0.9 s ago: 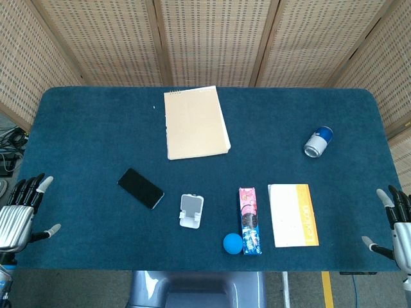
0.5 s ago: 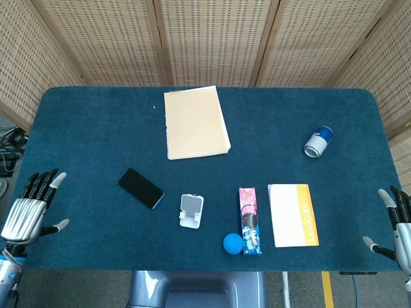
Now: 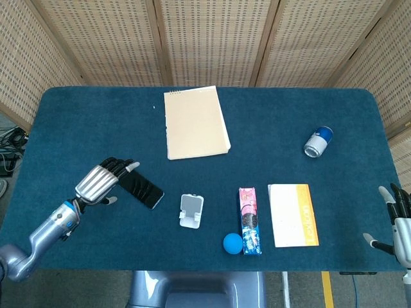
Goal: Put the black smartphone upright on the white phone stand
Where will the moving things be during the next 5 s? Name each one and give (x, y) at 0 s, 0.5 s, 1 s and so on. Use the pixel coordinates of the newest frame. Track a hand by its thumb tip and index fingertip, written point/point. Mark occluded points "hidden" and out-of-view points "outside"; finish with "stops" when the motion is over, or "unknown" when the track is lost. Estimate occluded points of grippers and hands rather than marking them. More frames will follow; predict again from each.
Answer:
black smartphone: (141, 189) (141, 189) (141, 189) (141, 189) (140, 189) (141, 186) (146, 175) (172, 184) (183, 193) (187, 197) (191, 200)
left robot hand: (116, 198)/(139, 164) (128, 199)/(150, 176) (133, 199)/(154, 181) (133, 200)/(155, 183) (134, 200)/(154, 184) (135, 196)/(155, 179) (137, 184)/(162, 178) (161, 186)/(186, 192) (170, 191)/(194, 199) (175, 194)/(200, 199) (179, 197)/(205, 207)
right robot hand: (364, 234)/(380, 187) (364, 233)/(379, 186) (364, 232)/(380, 185) (364, 232)/(380, 186) (364, 233)/(380, 186) (364, 233)/(378, 187) (364, 234)/(379, 187) (366, 234)/(383, 187) (369, 234)/(387, 187) stops

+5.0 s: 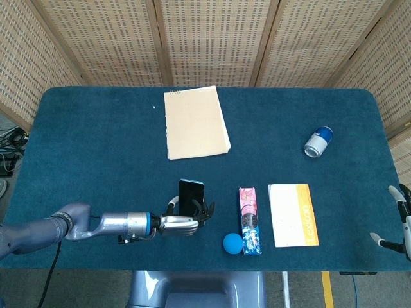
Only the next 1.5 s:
left robot hand: (179, 197)/(205, 207) (177, 198)/(216, 228) (149, 192)/(189, 195) (92, 209)/(100, 164)

